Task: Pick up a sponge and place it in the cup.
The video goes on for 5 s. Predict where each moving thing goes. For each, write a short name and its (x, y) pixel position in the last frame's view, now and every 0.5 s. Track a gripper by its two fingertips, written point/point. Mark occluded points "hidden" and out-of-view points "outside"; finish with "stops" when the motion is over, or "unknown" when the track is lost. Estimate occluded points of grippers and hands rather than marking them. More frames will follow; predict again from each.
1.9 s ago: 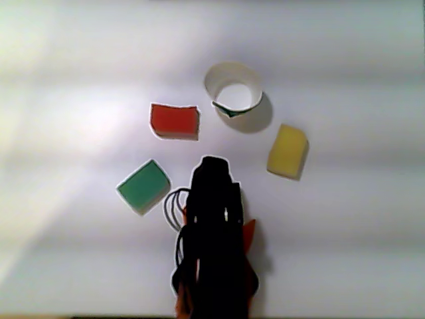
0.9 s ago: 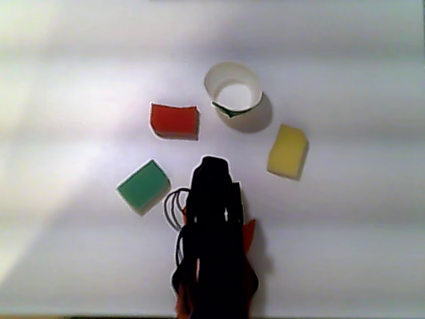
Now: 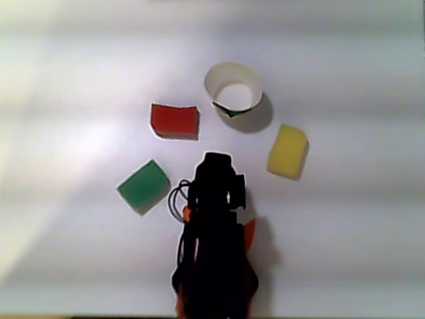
black robot gripper: (216, 173)/(215, 177) (188, 136)/(189, 142) (175, 114)/(179, 132) (172, 102)/(179, 133) (175, 96)/(184, 133) (175, 100)/(184, 137) (174, 96)/(181, 127) (173, 91)/(179, 114) (172, 85)/(176, 100) (187, 81)/(191, 97) (206, 79)/(210, 97)

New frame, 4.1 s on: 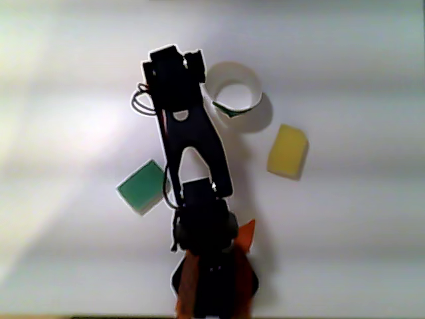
black robot gripper: (172, 84)/(176, 98) (191, 81)/(195, 97) (210, 78)/(214, 96) (229, 75)/(233, 96) (219, 64)/(220, 84) (209, 102)/(209, 111) (205, 111)/(205, 115) (207, 129)/(207, 133) (210, 152)/(210, 156) (212, 170)/(212, 174) (212, 170)/(212, 174)

